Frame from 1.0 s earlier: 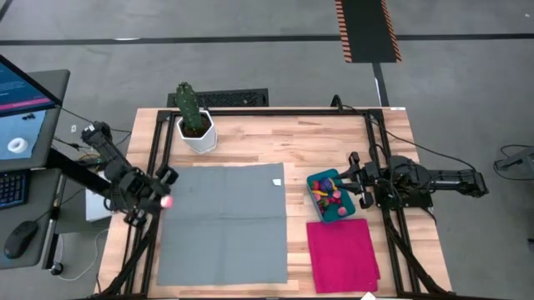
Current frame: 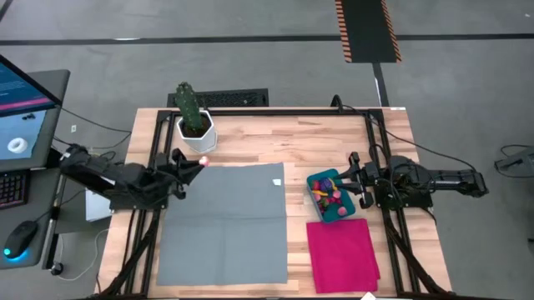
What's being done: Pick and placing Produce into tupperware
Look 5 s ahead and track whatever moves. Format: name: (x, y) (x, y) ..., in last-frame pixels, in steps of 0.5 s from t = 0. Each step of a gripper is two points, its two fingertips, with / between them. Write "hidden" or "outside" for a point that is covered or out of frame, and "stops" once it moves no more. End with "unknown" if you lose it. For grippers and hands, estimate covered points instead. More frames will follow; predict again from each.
pink toy peach: (204, 161) (223, 173) (255, 180) (293, 183) (312, 185) (320, 187) stops
robot's left gripper: (204, 163)/(204, 166) (221, 172)/(222, 176) (254, 183)/(254, 187) (291, 186)/(291, 189) (311, 181)/(311, 185) (316, 185)/(317, 189) (316, 174)/(317, 185) (290, 165)/(289, 178) (235, 176)/(232, 191) (214, 185)/(209, 199) (207, 180)/(203, 194)

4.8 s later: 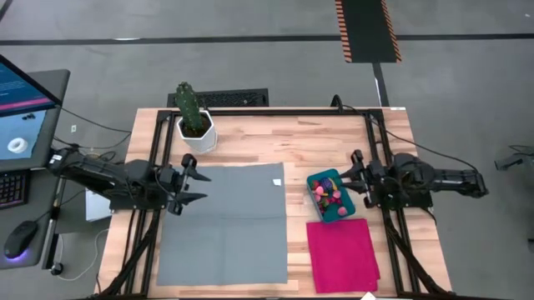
robot's left gripper: (211, 181)/(207, 195) (200, 180)/(196, 194) (201, 178)/(198, 191) (201, 177)/(198, 190) (203, 175)/(201, 188) stops

